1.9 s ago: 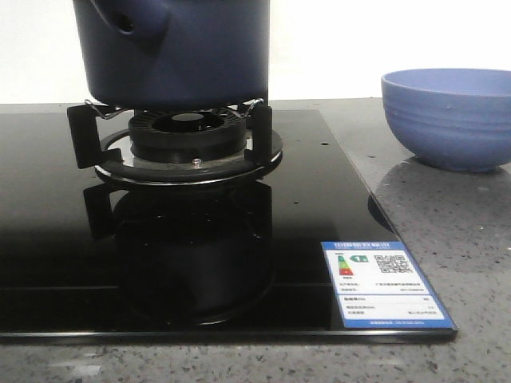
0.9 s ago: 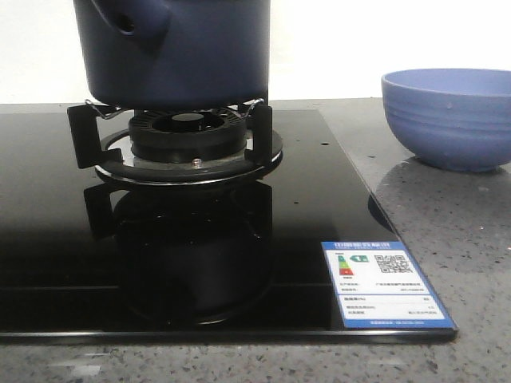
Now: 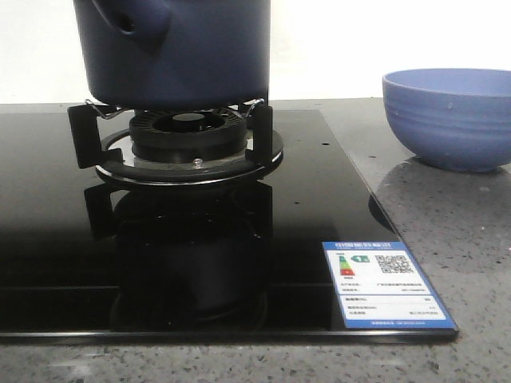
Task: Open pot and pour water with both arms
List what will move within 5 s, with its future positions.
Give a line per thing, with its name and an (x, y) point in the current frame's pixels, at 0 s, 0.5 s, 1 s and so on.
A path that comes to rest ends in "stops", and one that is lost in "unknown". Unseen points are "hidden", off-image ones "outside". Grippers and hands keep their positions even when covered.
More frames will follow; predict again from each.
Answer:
light blue ribbed bowl: (455, 119) (455, 119) (455, 119) (456, 118) (454, 72) (449, 6) hidden hidden hidden hidden hidden

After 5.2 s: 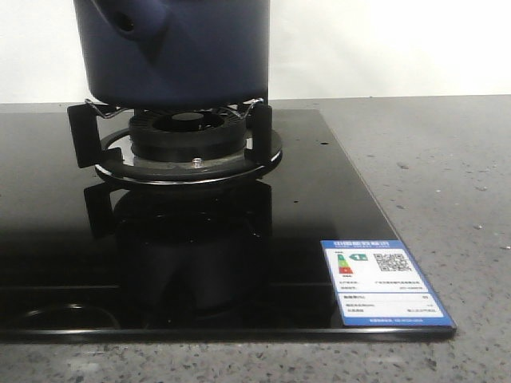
light blue ribbed bowl: hidden hidden hidden hidden hidden (436, 35) (465, 91) (465, 103) (465, 116) (465, 120) (465, 120)

